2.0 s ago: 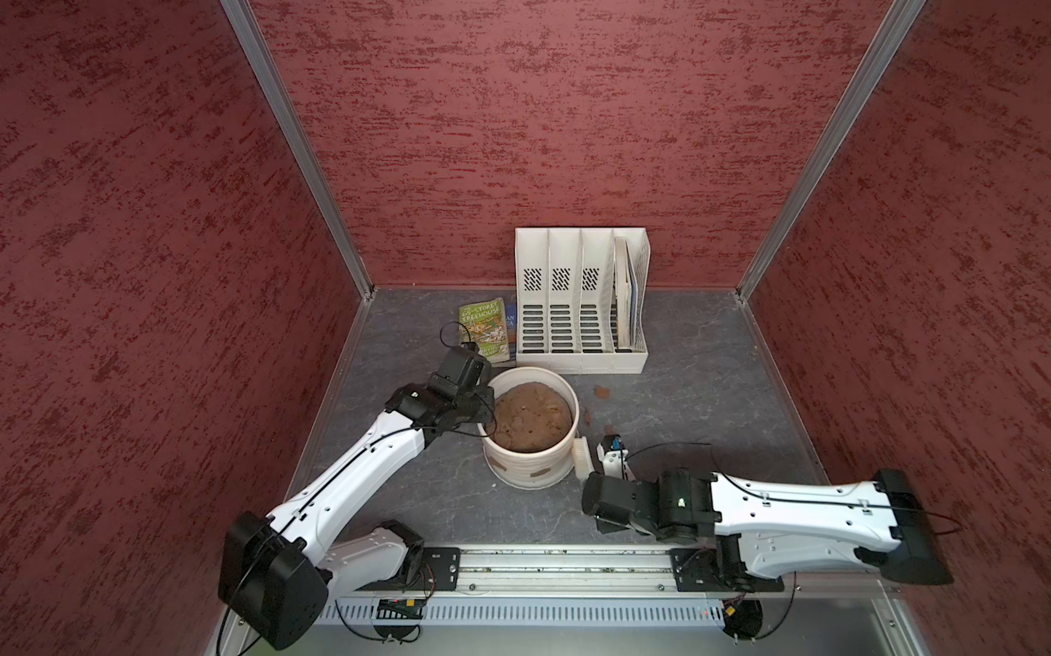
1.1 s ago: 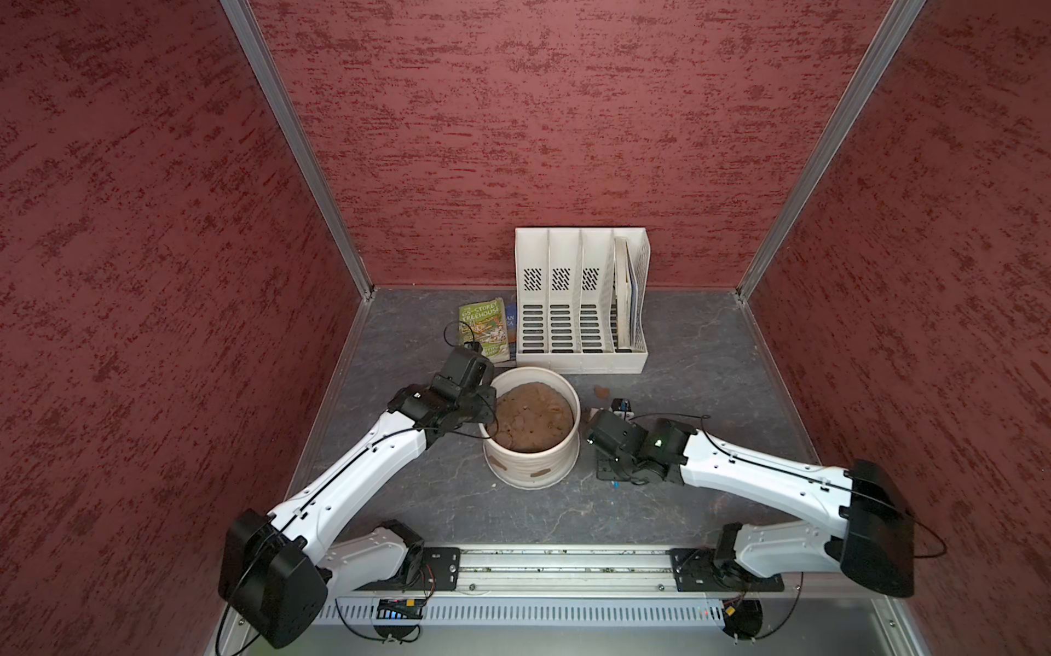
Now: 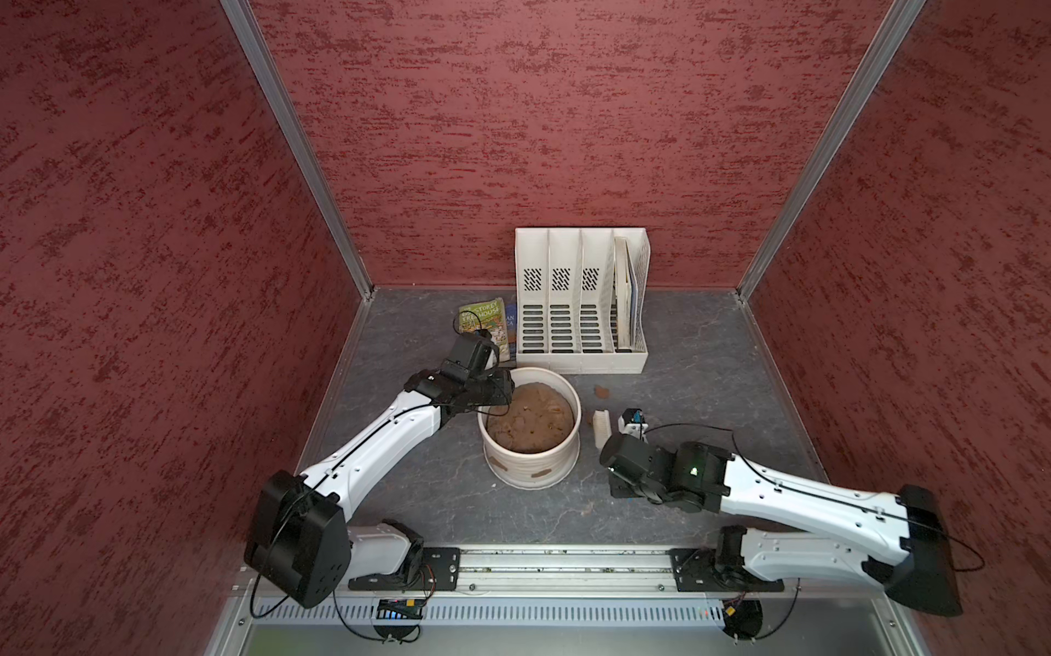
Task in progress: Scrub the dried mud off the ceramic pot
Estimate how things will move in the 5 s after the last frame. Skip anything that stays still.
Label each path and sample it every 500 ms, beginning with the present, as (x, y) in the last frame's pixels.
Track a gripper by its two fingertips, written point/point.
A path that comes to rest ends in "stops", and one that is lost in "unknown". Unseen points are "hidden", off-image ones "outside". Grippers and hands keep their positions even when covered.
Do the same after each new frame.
blue-handled scrub brush: (609, 453) (608, 451) (607, 452) (606, 453) (608, 454) (610, 455) (609, 456) (602, 458) (598, 461) (595, 464) (590, 467)
robot's left gripper: (493, 387)/(514, 386) (488, 396)/(491, 397) (474, 408)/(491, 408) (485, 389)/(505, 386) (490, 390)/(503, 388) (485, 393)/(490, 392) (477, 396)/(496, 394) (485, 387)/(500, 384) (483, 387)/(491, 386) stops
robot's right gripper: (613, 471)/(620, 470) (612, 470)/(619, 469) (611, 469)/(617, 469) (609, 471)/(616, 470) (610, 469)/(617, 469) (611, 471)/(618, 470) (611, 479)/(618, 478) (605, 481)/(612, 480) (604, 482)/(611, 481) (596, 489)/(603, 488) (594, 490)/(601, 488)

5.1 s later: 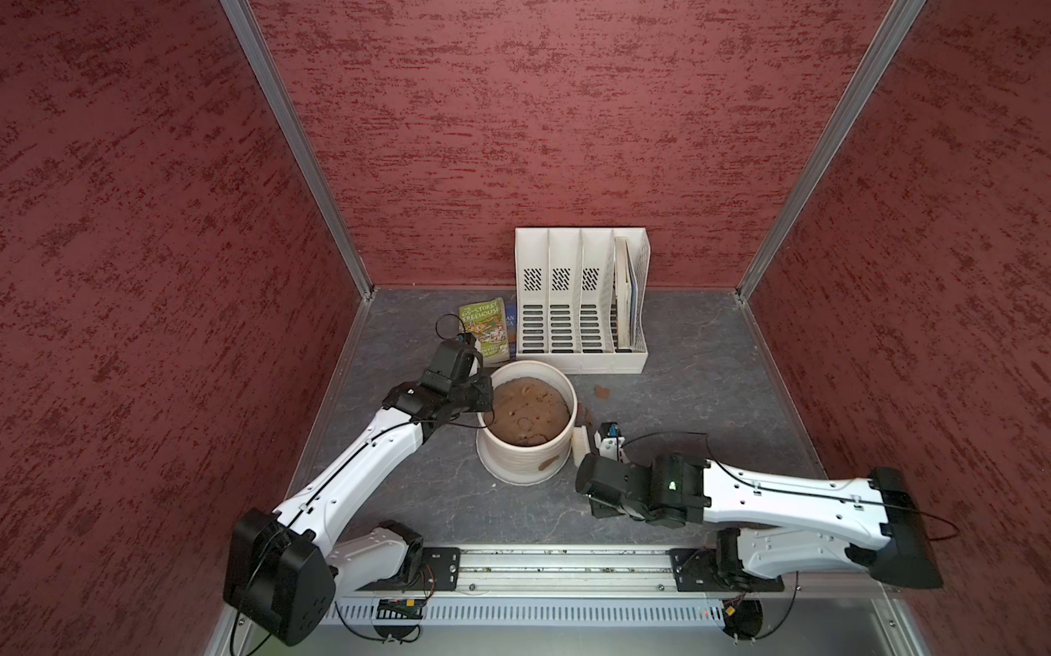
blue-handled scrub brush: (590, 467) (593, 456) (604, 444) (601, 443) (597, 442) (593, 443) (583, 454) (585, 427) (595, 438) (601, 446) (605, 451)
robot's left gripper: (484, 390)/(490, 390) (485, 392)/(490, 392) (479, 397)/(484, 397) (477, 399)/(482, 398) (467, 402)/(473, 403) (467, 402)/(472, 403) (467, 402)/(472, 403) (466, 403)/(472, 403) (468, 394)/(491, 392) (474, 385)/(496, 382) (478, 393)/(482, 393)
robot's right gripper: (593, 490)/(600, 488) (594, 472)/(601, 471) (609, 460)/(616, 459) (596, 493)/(603, 491) (592, 469)/(599, 468) (596, 460)/(602, 459) (588, 480)/(594, 478) (589, 438)/(595, 437) (597, 452)/(603, 451) (611, 467)/(617, 466) (611, 470)/(618, 470)

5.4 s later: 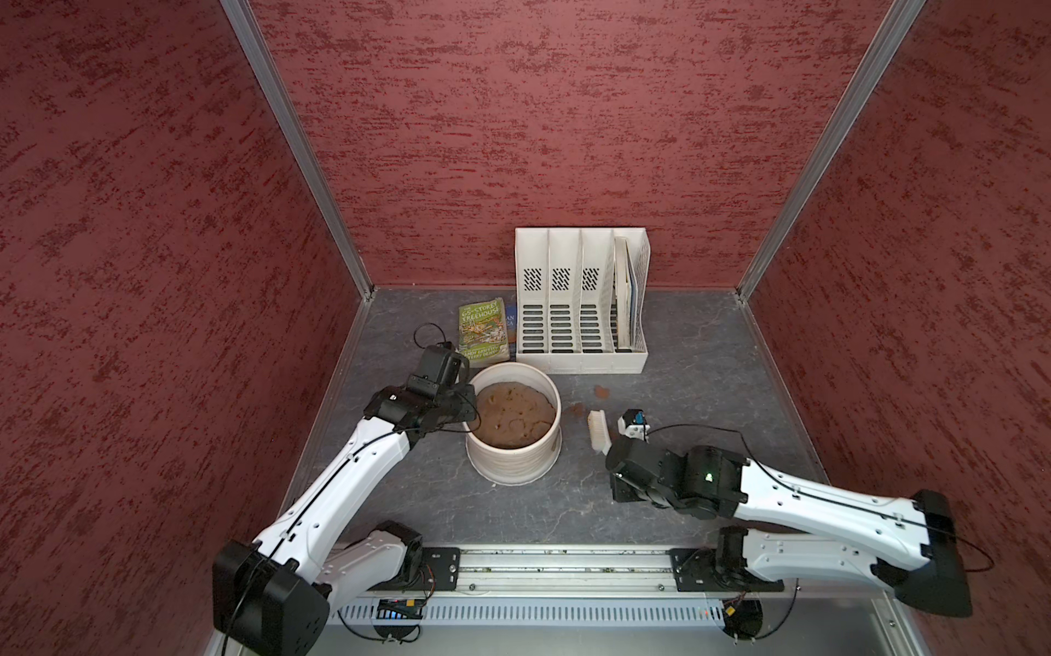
white ceramic pot with soil: (512, 426) (515, 424) (518, 422) (521, 421) (521, 428) (522, 435) (525, 441) (529, 441) (529, 441) (516, 441) (504, 441)
blue-handled scrub brush: (608, 454) (600, 460) (592, 465) (586, 469) (588, 468) (589, 468) (591, 469) (608, 467) (608, 471) (597, 473) (587, 475)
robot's left gripper: (463, 402)/(468, 401) (463, 394)/(484, 390) (472, 394)/(478, 394) (471, 395)/(477, 394) (468, 398)/(474, 398) (448, 415)/(454, 414) (476, 413)/(481, 412) (479, 415)/(485, 414) (476, 414)/(482, 414) (442, 421)/(447, 420) (447, 423)/(453, 422)
robot's right gripper: (611, 473)/(618, 473) (597, 488)/(604, 486) (594, 493)/(601, 491) (591, 493)/(598, 491) (583, 489)/(590, 487) (579, 483)/(586, 481) (597, 489)/(604, 488) (611, 489)/(618, 488) (613, 492)/(620, 491) (604, 491)/(611, 489) (601, 491)/(608, 489)

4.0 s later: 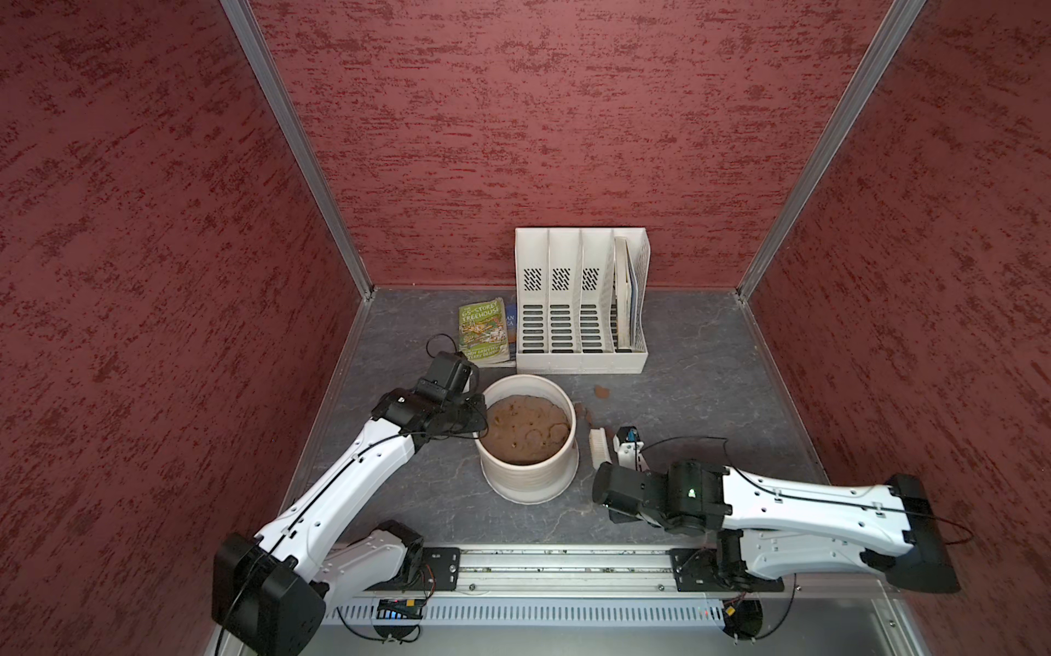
white ceramic pot with soil: (529, 441) (516, 441) (504, 441) stops
blue-handled scrub brush: (608, 471) (597, 473) (587, 475) (584, 461) (584, 438) (621, 430) (652, 449) (654, 444) (660, 454) stops
robot's left gripper: (475, 414)/(482, 414) (442, 421)/(447, 420) (447, 423)/(453, 422) (447, 424)/(453, 423) (449, 421)/(455, 420) (447, 404)/(465, 399) (423, 370)/(451, 360) (406, 400)/(432, 383) (411, 406)/(435, 389) (394, 373)/(428, 353) (372, 391)/(410, 372)
robot's right gripper: (613, 492)/(620, 491) (604, 491)/(611, 489) (601, 491)/(608, 489) (574, 497)/(581, 495) (581, 446)/(587, 445) (623, 447)/(630, 447) (654, 460)/(661, 461) (656, 460)/(662, 459) (642, 461)/(665, 458) (640, 408)/(689, 413) (698, 380)/(747, 394)

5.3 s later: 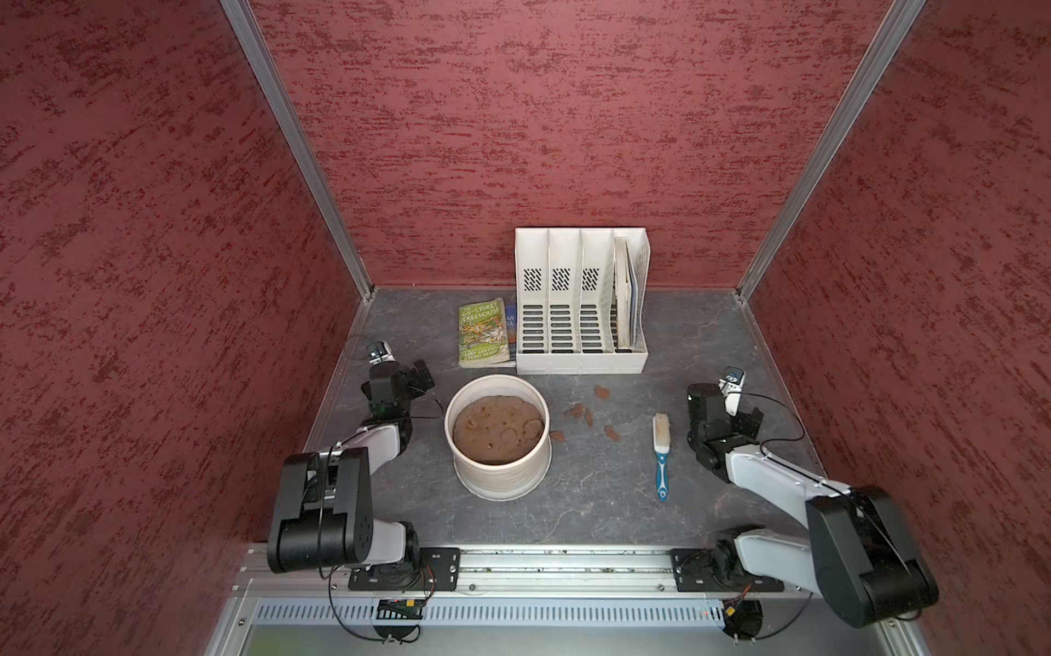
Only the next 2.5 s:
robot's left gripper: (382, 377)/(420, 362) (405, 372)/(443, 367) stops
robot's right gripper: (711, 393)/(755, 408) (682, 370)/(723, 376) stops

